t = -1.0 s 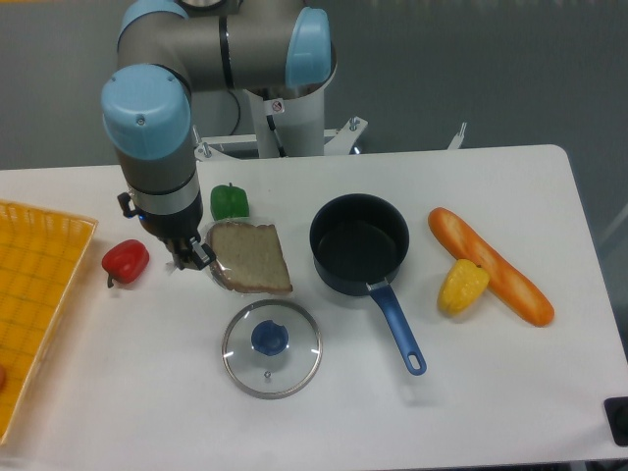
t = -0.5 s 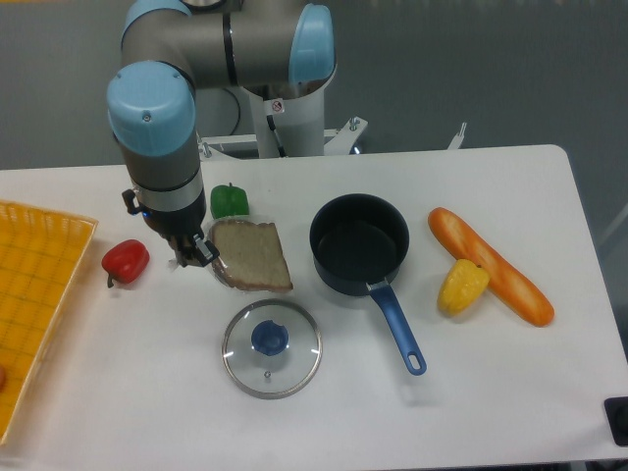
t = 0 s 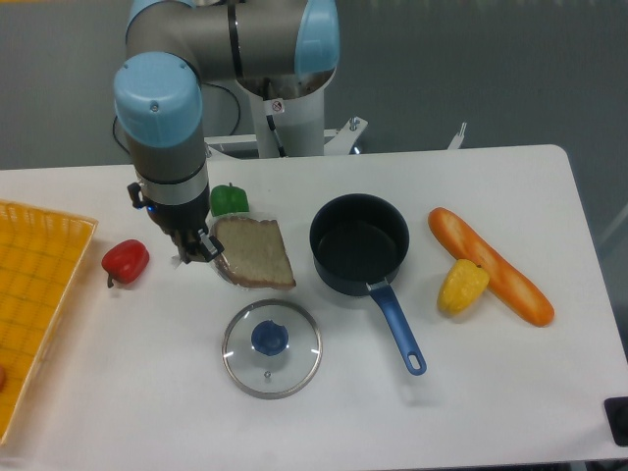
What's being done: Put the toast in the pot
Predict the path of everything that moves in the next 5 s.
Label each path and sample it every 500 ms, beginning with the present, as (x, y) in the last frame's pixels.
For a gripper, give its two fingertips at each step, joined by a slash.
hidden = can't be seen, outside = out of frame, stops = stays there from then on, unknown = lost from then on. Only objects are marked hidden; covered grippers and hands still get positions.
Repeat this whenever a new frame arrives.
plastic-wrapped toast slice: (252, 251) (254, 248) (278, 244) (289, 232) (302, 225) (315, 222) (327, 220) (330, 220) (334, 222) (344, 238) (348, 244)
gripper: (190, 257)/(190, 257) (190, 252)/(190, 252) (215, 241)/(215, 241) (225, 224)/(225, 224) (244, 205)/(244, 205) (247, 203)/(247, 203) (271, 201)/(271, 201) (276, 200)/(276, 200) (275, 200)/(275, 200) (278, 208)/(272, 191) (286, 216)/(274, 179)

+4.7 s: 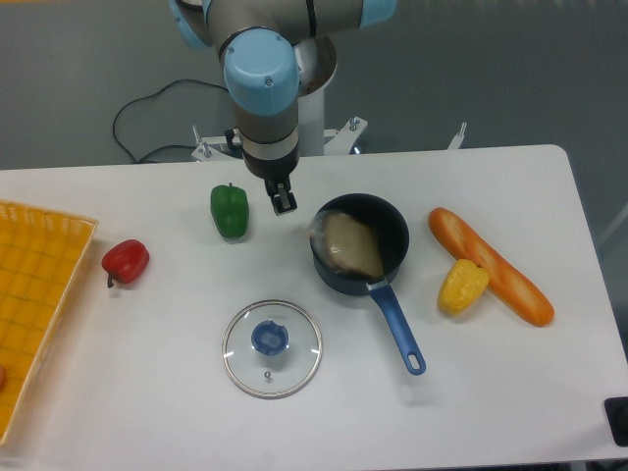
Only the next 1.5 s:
gripper: (281, 210)/(273, 187) (288, 220)/(272, 173) (273, 236)/(249, 191) (262, 246)/(239, 200)

